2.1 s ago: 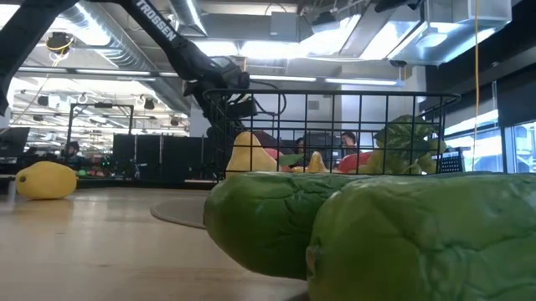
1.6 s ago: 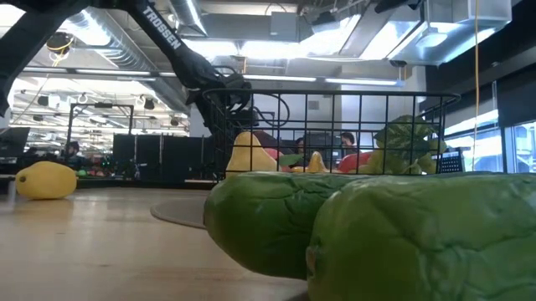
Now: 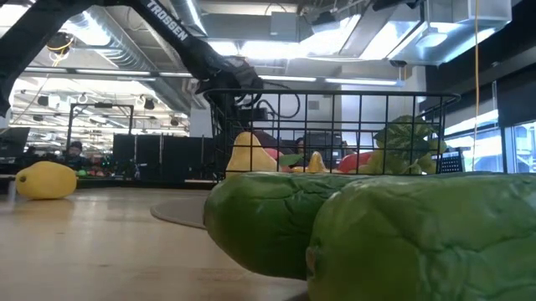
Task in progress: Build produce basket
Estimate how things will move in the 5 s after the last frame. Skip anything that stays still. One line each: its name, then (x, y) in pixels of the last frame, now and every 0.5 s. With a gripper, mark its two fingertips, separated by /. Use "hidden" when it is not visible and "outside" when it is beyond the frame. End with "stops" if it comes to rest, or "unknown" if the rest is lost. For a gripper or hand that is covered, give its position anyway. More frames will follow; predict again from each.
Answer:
red grape bunch: hidden (266, 156) (280, 115) (299, 69) (322, 43) (331, 88) (348, 123) (354, 130) (323, 157) stops
robot's left gripper: (253, 166)/(253, 166) (263, 133)/(263, 133) (274, 83)/(274, 83) (287, 29)/(287, 29) outside (325, 39)/(325, 39) (342, 71)/(342, 71) (361, 76)/(361, 76) (369, 73)/(367, 71) (333, 66)/(333, 63) (300, 48)/(302, 45)
robot's right gripper: outside/(373, 8) outside/(373, 8) outside/(373, 8) outside/(373, 8) (384, 2)/(379, 14) (388, 2)/(382, 14) outside outside outside outside outside

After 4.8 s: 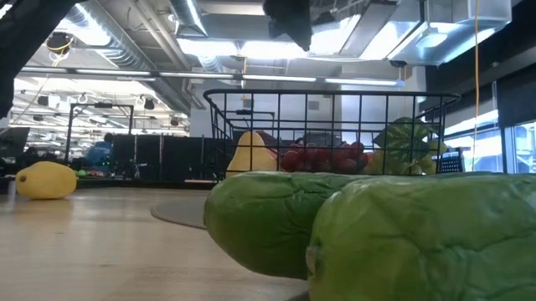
robot's left gripper: (310, 48)/(311, 44) (285, 43)/(287, 39) (264, 10)/(264, 3) outside outside outside outside outside stops
robot's right gripper: outside outside outside outside outside/(446, 16) outside/(454, 46) (333, 52)/(326, 64) (307, 98)/(300, 111) (303, 140)/(294, 148) (297, 140)/(291, 145) (304, 154)/(297, 158)

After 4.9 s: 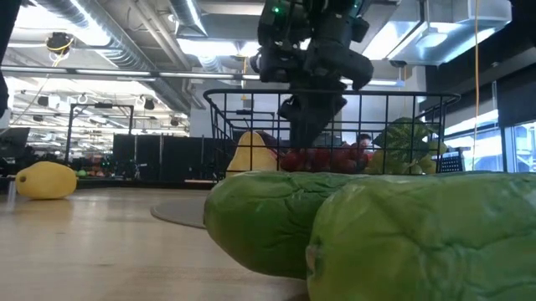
red grape bunch: (324, 161) (325, 164) (325, 164) (322, 153) (323, 120) (338, 117) (328, 126) (329, 140) stops
robot's right gripper: (301, 150)/(294, 154) (298, 153)/(293, 156) (296, 155)/(296, 156) (301, 122)/(301, 122) (313, 73)/(313, 73) (333, 78)/(333, 78) (321, 90)/(321, 90) (319, 112)/(319, 112) (320, 115)/(320, 115) stops

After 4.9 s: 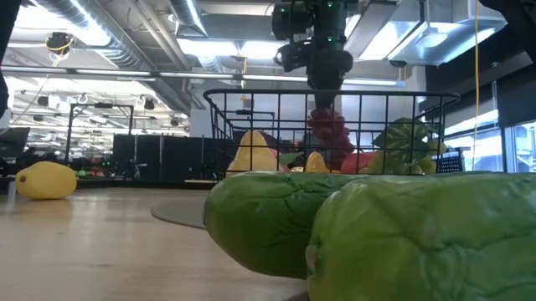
robot's left gripper: outside outside outside outside outside outside (99, 36)/(105, 33) (70, 72)/(78, 72) (73, 78)/(81, 78) (67, 75)/(75, 75) (77, 76)/(85, 75)
robot's right gripper: (321, 118)/(320, 118) (319, 115)/(317, 115) (302, 104)/(300, 104) (317, 49)/(317, 51) outside/(373, 5) outside outside outside outside (362, 4)/(358, 10) (362, 4)/(358, 10)

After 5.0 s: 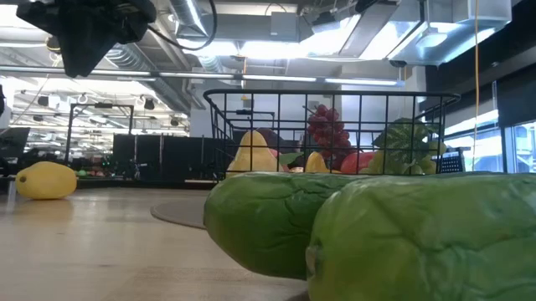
yellow lemon: (46, 181) (46, 181) (46, 181) (49, 181) (55, 181) (59, 181) (65, 177) (107, 145) (193, 64) (260, 52) (304, 61)
robot's left gripper: (77, 76)/(85, 75) (69, 76)/(89, 76) (46, 140)/(81, 143) (34, 170)/(68, 175) (39, 180)/(72, 184) (46, 180)/(67, 183) (44, 180)/(65, 183) (95, 153)/(111, 150) (189, 51)/(196, 39) (269, 33)/(272, 14) (307, 76)/(310, 58)
robot's right gripper: (362, 4)/(358, 10) (362, 4)/(358, 10) (362, 4)/(358, 10) (359, 7)/(356, 11) (357, 7)/(354, 12) (357, 7)/(354, 11) (357, 7)/(354, 11) (357, 7)/(354, 11) (357, 7)/(354, 11) (357, 7)/(354, 11) (352, 0)/(349, 5)

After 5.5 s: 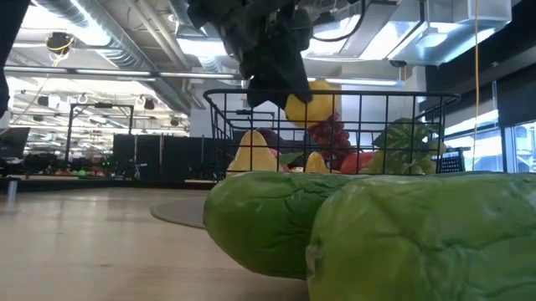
yellow lemon: (312, 104) (306, 108) (304, 110) (303, 110) (302, 110) (301, 110) (307, 132) (313, 153) (318, 171) stops
robot's left gripper: (304, 113)/(308, 99) (298, 118)/(305, 105) (294, 120)/(300, 106) (294, 120)/(299, 105) (294, 120)/(300, 106) (292, 121)/(299, 106) (292, 122)/(298, 104) (276, 81)/(282, 60) (259, 75)/(266, 59) (252, 86)/(257, 75) (243, 98)/(244, 92)
robot's right gripper: outside/(350, 1) outside/(350, 1) outside/(350, 1) outside outside outside outside outside outside outside (321, 34)/(322, 39)

